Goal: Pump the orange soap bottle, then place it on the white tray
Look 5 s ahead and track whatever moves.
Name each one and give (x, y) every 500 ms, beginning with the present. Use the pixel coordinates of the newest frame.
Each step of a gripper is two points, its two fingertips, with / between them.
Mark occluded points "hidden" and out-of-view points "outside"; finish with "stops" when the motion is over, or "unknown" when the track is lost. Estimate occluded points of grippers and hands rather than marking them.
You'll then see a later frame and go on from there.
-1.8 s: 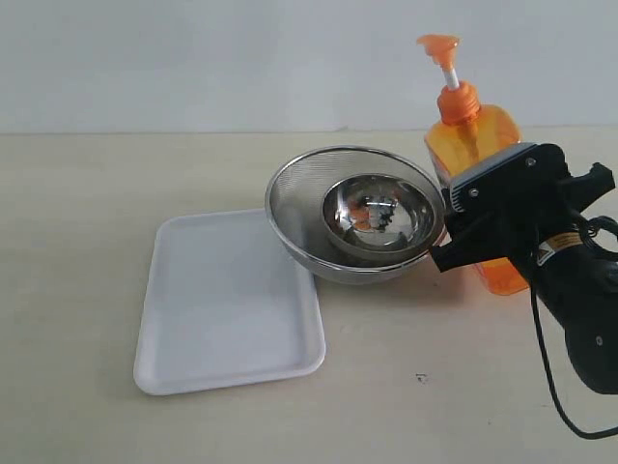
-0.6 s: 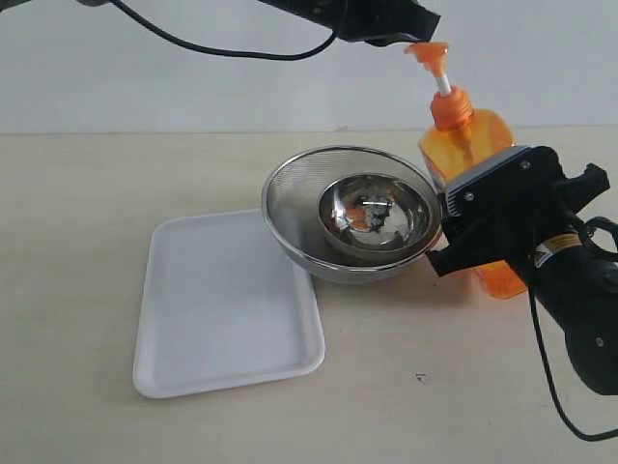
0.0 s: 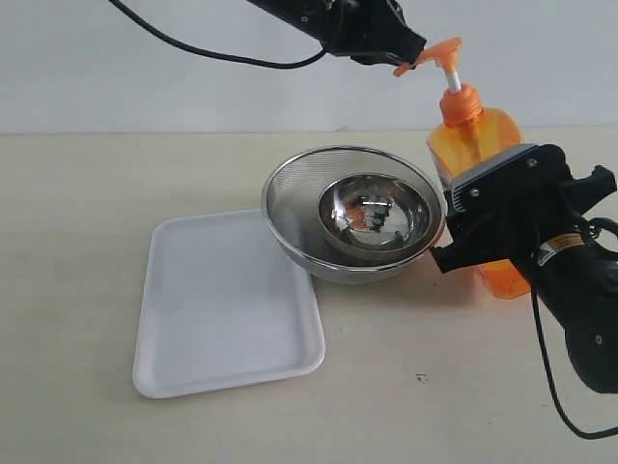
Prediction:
orange soap pump bottle: (484, 187) (487, 188) (489, 188) (489, 188) (489, 188) (493, 188) (501, 188) (504, 188) (506, 189) (509, 189) (496, 188)
robot's left gripper: (411, 56)/(414, 58) outside (423, 22)/(427, 23) (443, 35)/(446, 36) (442, 42)/(445, 42) (445, 49)/(448, 49) (462, 52)/(465, 53) (462, 57)/(465, 58) (462, 62)/(466, 63) (457, 76)/(461, 77) (456, 66)/(459, 67)
robot's right gripper: (457, 199)/(513, 169) (464, 200)/(519, 168) (465, 200)/(520, 168) (464, 200)/(519, 168) (464, 200)/(519, 168) (467, 200)/(522, 168) (474, 198)/(531, 168) stops

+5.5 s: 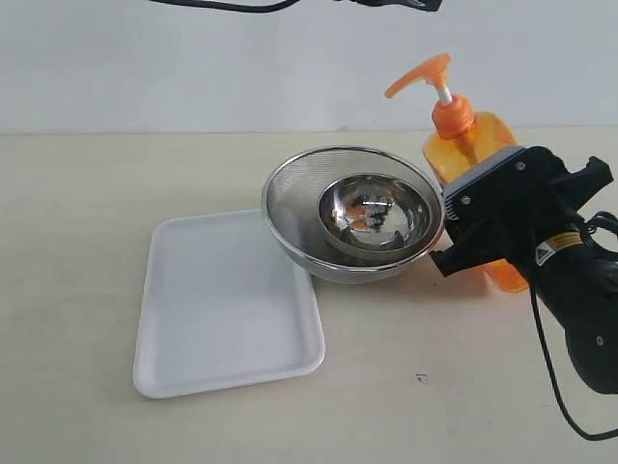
orange soap pump bottle: (482, 187) (490, 187) (496, 186) (491, 185) (490, 184) (498, 182) (513, 183) (523, 184) stops
robot's left gripper: outside (435, 56)/(438, 57) (442, 64)/(445, 65) (452, 60)/(456, 61) (465, 25)/(468, 26) (435, 22)/(439, 23) outside (12, 56)/(15, 59) outside outside outside
robot's right gripper: (453, 200)/(506, 165) (457, 199)/(511, 165) (465, 198)/(520, 165) (471, 195)/(527, 164) (459, 195)/(515, 164) (465, 190)/(523, 164) (484, 182)/(547, 169) (490, 179)/(553, 177) (492, 180)/(556, 178) stops

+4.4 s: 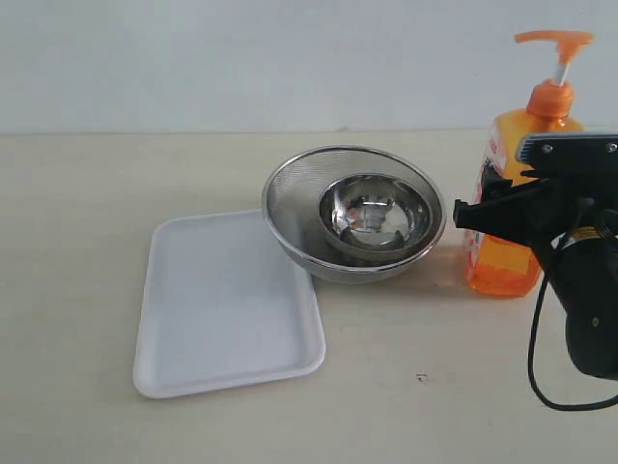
white rectangular tray: (229, 301) (229, 301) (229, 301) (229, 301) (229, 301) (229, 301) (226, 294) (221, 282) stops
robot's left gripper: outside outside (26, 363)/(29, 366) (168, 344)/(171, 348) (216, 391)/(218, 395) (209, 409)/(211, 413) (201, 395)/(203, 399) (187, 373)/(190, 377) (185, 363)/(187, 366) (143, 316)/(147, 318) outside

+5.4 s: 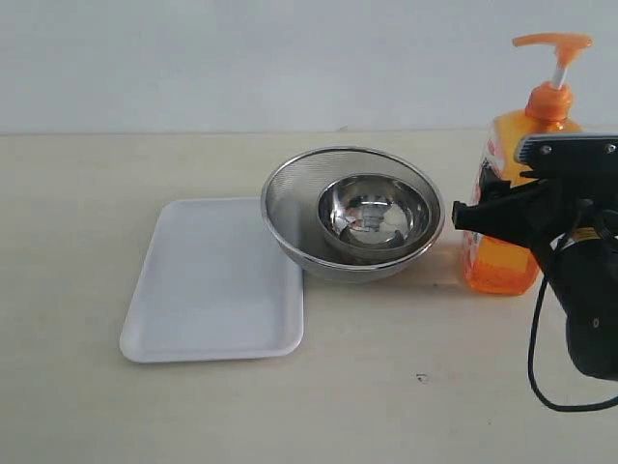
orange soap pump bottle: (522, 184) (537, 155) (517, 79) (339, 68) (210, 79) (183, 129) (191, 180) (188, 187) (187, 193) stops
robot's right gripper: (492, 180)/(555, 179) (502, 150)/(569, 149) (488, 72)/(561, 65) outside (154, 58)/(225, 27) (156, 128)/(217, 105) (167, 175)/(224, 154) (167, 189)/(221, 166) (164, 192)/(218, 167) (154, 184)/(223, 157) (148, 141)/(224, 118)

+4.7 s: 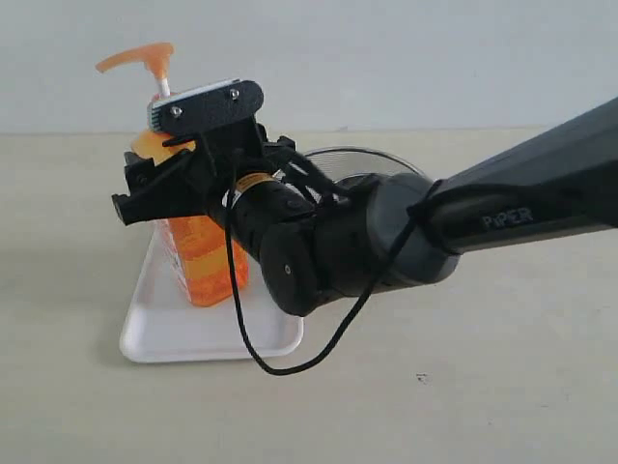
robot's left gripper: outside outside outside outside outside outside outside (57, 210)/(61, 211) (130, 223)/(134, 224) (179, 248)/(183, 249) (173, 241)/(177, 241)
robot's right gripper: (149, 167)/(221, 141) (140, 146)/(219, 121) (201, 155)/(272, 137) (215, 189)/(287, 168) (216, 147)/(295, 128) (257, 170)/(259, 170) (359, 213)/(359, 213) (444, 205)/(444, 205) (497, 243)/(497, 243) (500, 248)/(500, 248) (501, 246)/(501, 246)

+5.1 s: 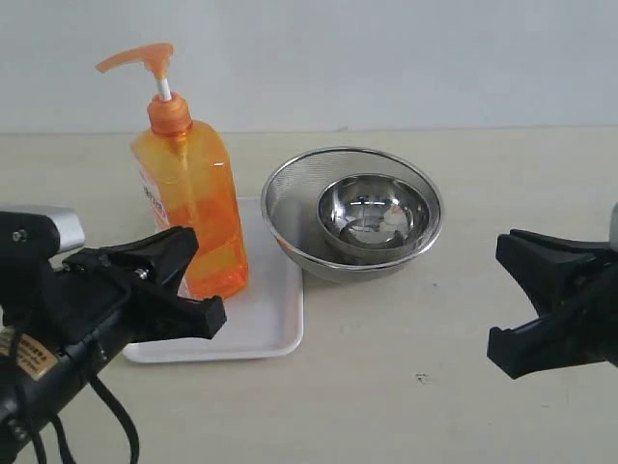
orange soap pump bottle: (187, 195) (187, 195) (191, 195) (193, 193) (177, 189) (176, 188) stops
robot's left gripper: (183, 239)/(188, 239) (162, 205)/(261, 216) (155, 190)/(255, 194) (131, 205)/(231, 205) (90, 217)/(195, 214) (135, 217)/(234, 217) (141, 195)/(240, 190) (119, 184)/(217, 173) (142, 186)/(237, 184) (142, 188)/(216, 184) (144, 183)/(215, 185)

